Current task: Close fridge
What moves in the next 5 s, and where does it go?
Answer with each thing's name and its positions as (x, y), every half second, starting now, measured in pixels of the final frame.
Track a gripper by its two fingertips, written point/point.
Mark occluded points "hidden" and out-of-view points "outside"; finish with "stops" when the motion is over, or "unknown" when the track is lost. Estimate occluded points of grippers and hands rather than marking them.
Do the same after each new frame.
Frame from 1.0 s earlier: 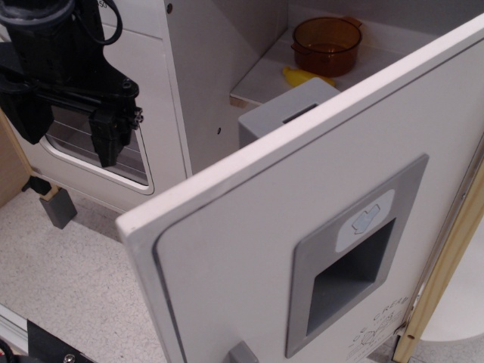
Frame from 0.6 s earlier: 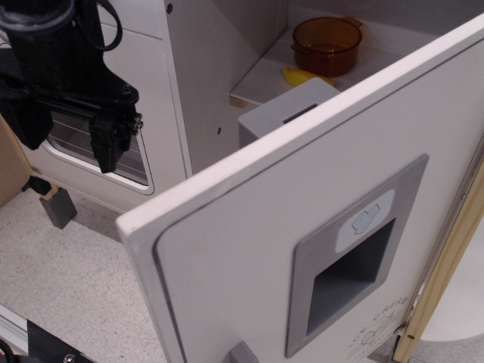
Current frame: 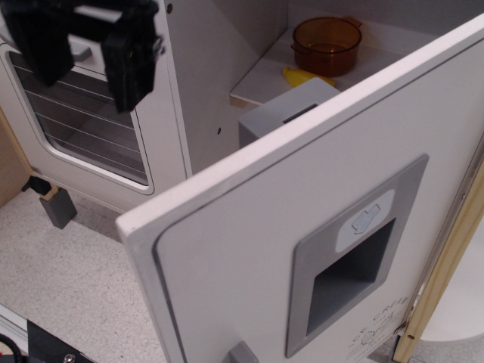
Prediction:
white toy fridge door: (316, 229) (316, 229) (315, 228) (311, 225) (294, 206) (284, 182) (282, 176) (282, 174) (281, 172) (281, 160) (293, 143)
black robot gripper: (49, 85)/(126, 112) (92, 69)/(172, 104) (137, 95)/(227, 139) (179, 133)/(278, 184) (161, 114)/(259, 157) (133, 64)/(224, 101) (119, 84)/(208, 121) (106, 124)/(196, 162) (94, 165)/(185, 203) (140, 176)/(219, 196) (164, 159)/(235, 171)

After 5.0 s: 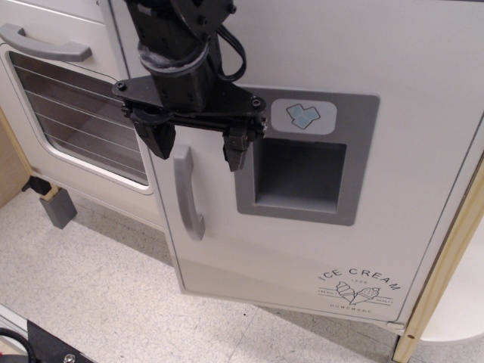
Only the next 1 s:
white toy fridge door: (293, 143) (301, 135) (310, 127)
black robot gripper: (164, 159)/(235, 171) (177, 126)/(245, 130) (188, 94)/(254, 93)

